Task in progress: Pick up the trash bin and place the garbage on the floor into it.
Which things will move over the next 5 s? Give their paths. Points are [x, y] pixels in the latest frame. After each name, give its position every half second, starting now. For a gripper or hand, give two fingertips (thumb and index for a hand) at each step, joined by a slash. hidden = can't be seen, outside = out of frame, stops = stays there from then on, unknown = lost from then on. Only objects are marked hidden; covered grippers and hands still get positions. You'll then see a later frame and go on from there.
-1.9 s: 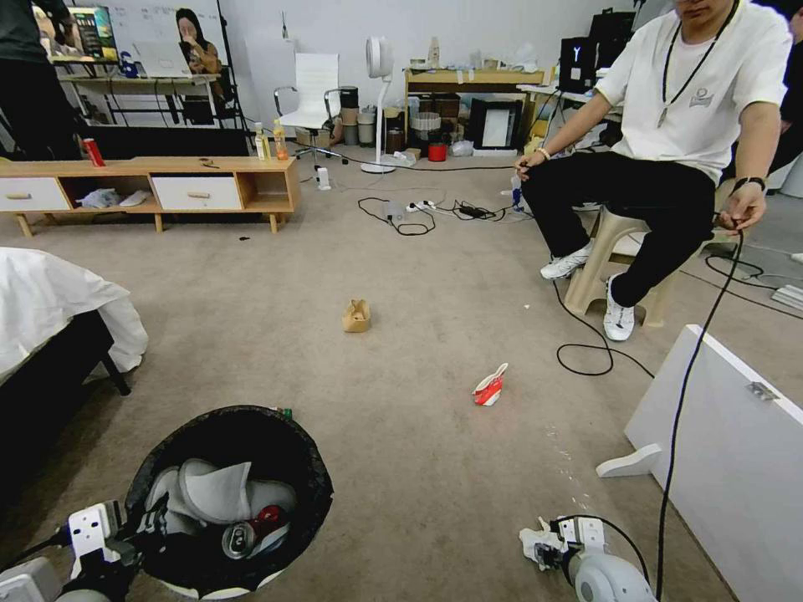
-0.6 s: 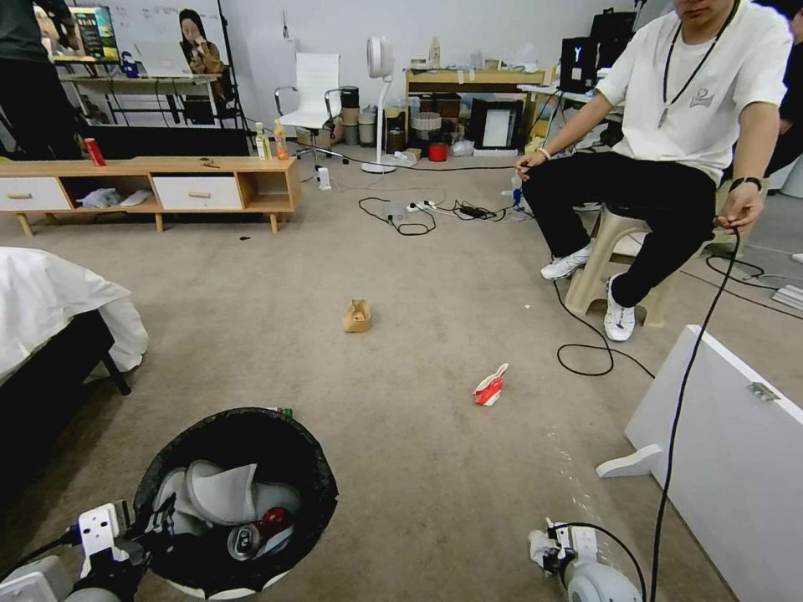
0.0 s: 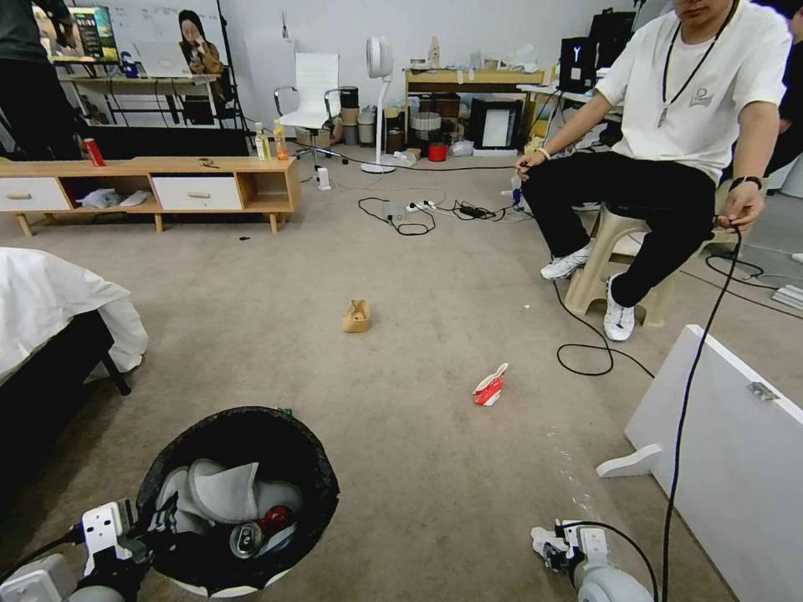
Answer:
trash bin with black liner: [237, 503] [238, 503] [238, 503] [237, 503] [236, 504] [239, 503] [243, 499] [255, 497] [256, 495] stops
crumpled white tissue: [546, 543] [546, 543] [546, 542] [546, 542] [549, 539] [546, 515] [520, 421] [447, 332] [384, 361] [325, 416] [291, 453]
hand on the right: [733, 224]/[716, 222] [733, 226]/[716, 222] [732, 226]/[716, 222] [731, 226]/[716, 222] [710, 222]/[695, 214] stops
robot's left gripper: [168, 500]/[173, 498] [169, 501]/[173, 499] [168, 501]/[173, 500] [168, 501]/[173, 499] [167, 502]/[172, 500] [169, 501]/[173, 500] [174, 494]/[179, 493] [188, 491]/[192, 490] [190, 489]/[194, 487] stops
robot's right gripper: [573, 548]/[548, 547] [586, 548]/[539, 546] [577, 550]/[531, 547] [568, 552]/[540, 550] [556, 556]/[553, 556] [559, 540]/[559, 540] [520, 423]/[520, 423] [458, 342]/[458, 342] [314, 376]/[314, 376] [300, 447]/[300, 447] [298, 473]/[297, 473]

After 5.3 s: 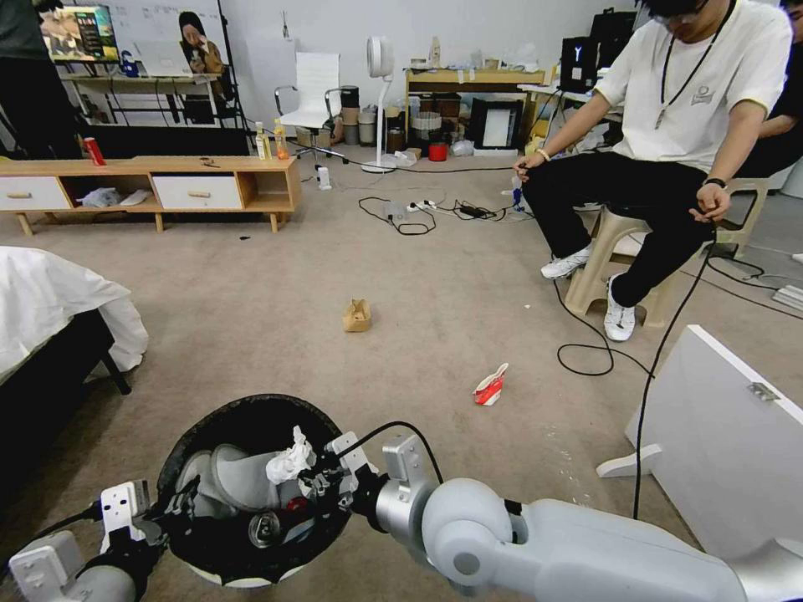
trash bin with black liner: [255, 490] [260, 489] [258, 491] [248, 492] [237, 502] [211, 508] [219, 513] [227, 518] [231, 513] stops
crumpled white tissue: [292, 460] [301, 477] [306, 482] [301, 480] [290, 490] [263, 495] [271, 501] [277, 508] [282, 501] stops
robot's left gripper: [190, 483]/[194, 481] [193, 482]/[197, 481] [195, 482]/[199, 481] [182, 487]/[185, 486] [168, 495]/[172, 494] [138, 505]/[142, 504] [148, 512]/[152, 510] [155, 514]/[159, 513] [160, 509]/[164, 508] stops
robot's right gripper: [302, 475]/[301, 475] [314, 462]/[293, 474] [318, 447]/[272, 474] [388, 304]/[333, 318] [475, 199]/[423, 199] [666, 194]/[597, 190] [747, 278]/[656, 275] [707, 345]/[620, 340] [677, 375]/[595, 370] [674, 383]/[594, 377] [674, 390]/[593, 385]

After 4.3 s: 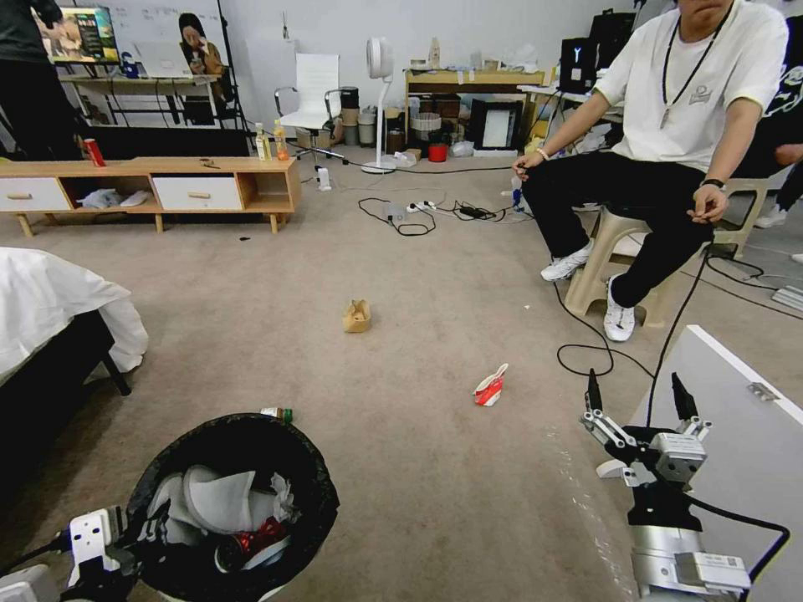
trash bin with black liner: [232, 512] [232, 511] [232, 510] [228, 509] [220, 508] [212, 501] [203, 494] [180, 482] [157, 466] [143, 460] [138, 461]
crumpled white tissue: [282, 499] [282, 499] [282, 498] [279, 498] [272, 496] [267, 488] [261, 479] [241, 466] [221, 451] [209, 446] [204, 447]
red and white paper bag: [489, 386] [489, 387] [489, 388] [494, 408] [502, 440] [510, 472] [518, 503] stops
hand on the left: [514, 167]/[522, 178] [513, 167]/[521, 179] [512, 168]/[521, 180] [516, 173]/[525, 186] [524, 182]/[533, 195] [532, 190]/[542, 204] [541, 198]/[551, 213] stops
hand on the right: [705, 221]/[689, 213] [704, 221]/[688, 214] [703, 222]/[687, 214] [721, 233]/[705, 225] [747, 248]/[730, 240] outside outside outside outside outside outside
robot's left gripper: [160, 507]/[164, 505] [162, 505]/[166, 504] [162, 505]/[166, 504] [158, 506]/[162, 504] [150, 507]/[154, 505] [149, 504]/[153, 503] [130, 497]/[134, 495] [105, 496]/[109, 494] [88, 489]/[93, 487] [69, 483]/[74, 480] [63, 485]/[67, 482]
robot's right gripper: [673, 381]/[593, 376] [674, 389]/[594, 383] [674, 390]/[594, 385] [678, 388]/[597, 383] [674, 390]/[593, 384] [672, 392]/[591, 387] [663, 393]/[584, 389] [657, 395]/[579, 392] [655, 395]/[578, 393] [651, 399]/[575, 397] [648, 399]/[572, 398]

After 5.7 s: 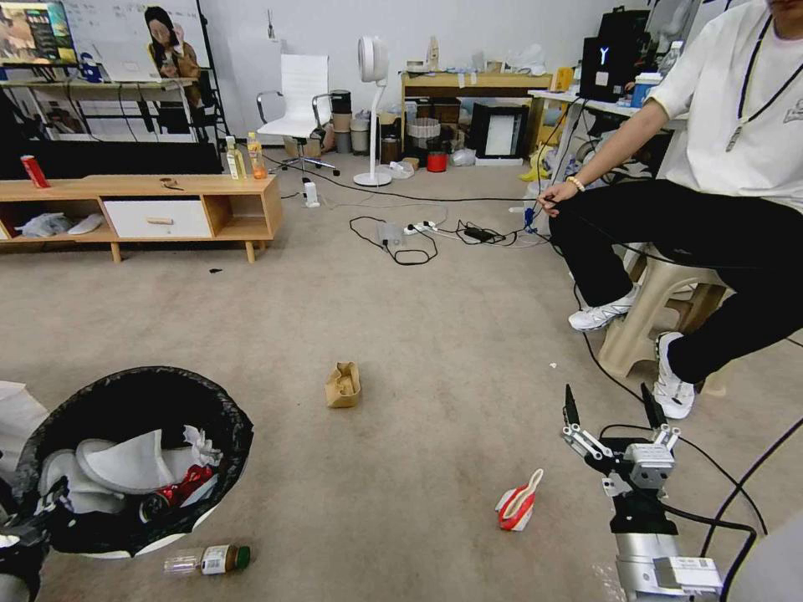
trash bin with black liner: [133, 463] [129, 465] [122, 469] [123, 473] [127, 475] [130, 477] [132, 479] [134, 480] [139, 480] [145, 479] [150, 478]
crumpled white tissue: [201, 448] [198, 450] [192, 454] [193, 458] [196, 459] [199, 460] [199, 463] [202, 464] [206, 464] [210, 463] [215, 461]
robot's left gripper: [56, 486]/[60, 483] [53, 488]/[57, 485] [44, 494]/[49, 491] [45, 497]/[50, 494] [49, 498]/[54, 496] [53, 500]/[58, 497] [55, 502]/[59, 499] [58, 503]/[63, 500] [65, 503]/[70, 500] [70, 501]/[74, 498] [73, 499]/[78, 496]
robot's right gripper: [643, 392]/[569, 392] [620, 399]/[557, 390] [548, 452]/[499, 433] [532, 483]/[487, 460] [547, 486]/[504, 459] [535, 502]/[495, 474] [529, 503]/[490, 476] [533, 498]/[496, 471] [542, 510]/[507, 484] [526, 514]/[511, 504] [518, 506]/[518, 506]

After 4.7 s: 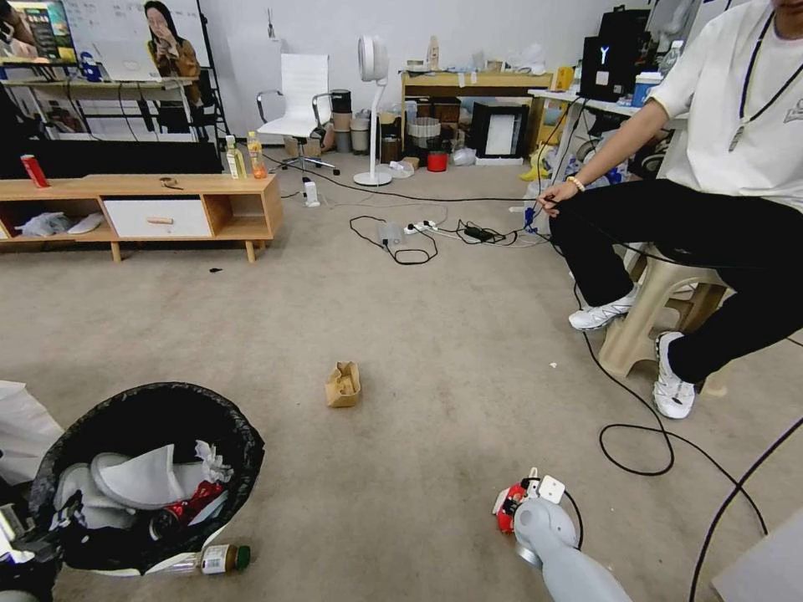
trash bin with black liner: [147, 479] [149, 477] [144, 471] [145, 465] [159, 456] [163, 450] [166, 449] [170, 449] [174, 449] stops
red and white paper bag: [516, 504] [523, 466] [507, 357] [372, 271] [172, 334] [124, 404] [160, 425] [197, 429] [220, 436] [222, 447] [223, 455]
robot's left gripper: [70, 500]/[75, 498] [77, 497]/[81, 495] [65, 493]/[70, 490] [71, 483]/[76, 480] [88, 471]/[92, 468] [94, 463]/[98, 461] [100, 461]/[105, 459] [103, 461]/[107, 459] [108, 461]/[112, 458] stops
robot's right gripper: [519, 513]/[513, 510] [525, 487]/[525, 487] [520, 372]/[520, 372] [368, 280]/[368, 280] [160, 361]/[160, 361] [128, 443]/[128, 443] [178, 443]/[178, 443] [211, 449]/[210, 449] [234, 447]/[234, 447] [247, 433]/[222, 443] [253, 405]/[194, 426]

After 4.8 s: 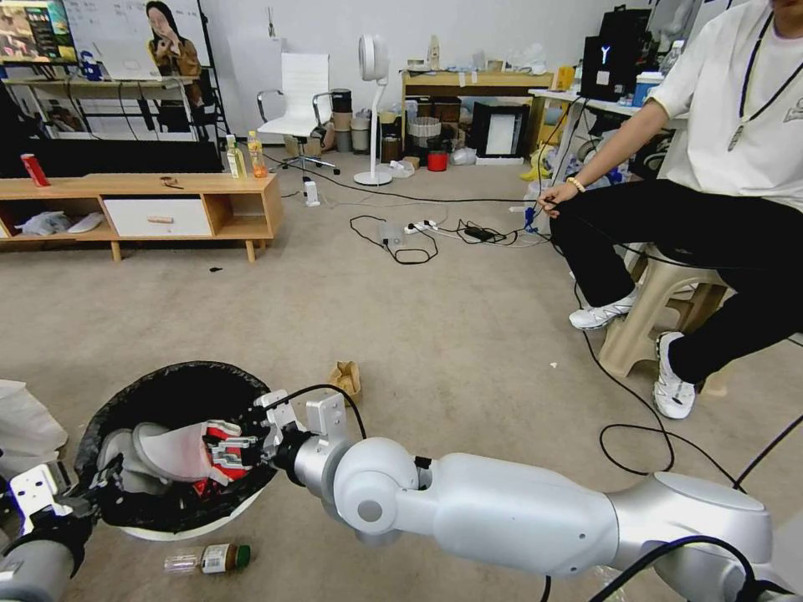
trash bin with black liner: [178, 450] [175, 454] [172, 458] [162, 466] [158, 470] [161, 471] [163, 472] [157, 469] [154, 469] [154, 472] [156, 476]
red and white paper bag: [223, 454] [222, 457] [220, 460] [210, 466] [207, 469] [209, 470] [211, 470] [207, 467] [205, 468] [205, 471] [206, 474]
hand on the left: [538, 201]/[551, 216] [538, 201]/[551, 216] [537, 201]/[551, 216] [535, 201]/[548, 215] [535, 201]/[548, 215] [536, 201]/[549, 215] [537, 201]/[551, 216] [556, 203]/[568, 218] [600, 208]/[613, 224] [656, 215]/[671, 233] [706, 223]/[723, 243]
robot's left gripper: [112, 462]/[116, 460] [110, 465]/[114, 462] [105, 469]/[109, 467] [90, 475]/[94, 472] [80, 485]/[84, 483] [85, 487]/[89, 484] [87, 482]/[91, 480] [82, 480]/[87, 478] [76, 482]/[81, 480] [78, 486]/[83, 483] [81, 489]/[85, 487]
robot's right gripper: [255, 422]/[206, 442] [252, 377]/[189, 395] [298, 257]/[232, 258] [525, 151]/[474, 144] [651, 227]/[576, 230] [655, 332]/[573, 337] [648, 351]/[569, 354] [644, 351]/[566, 354] [639, 349]/[562, 352] stops

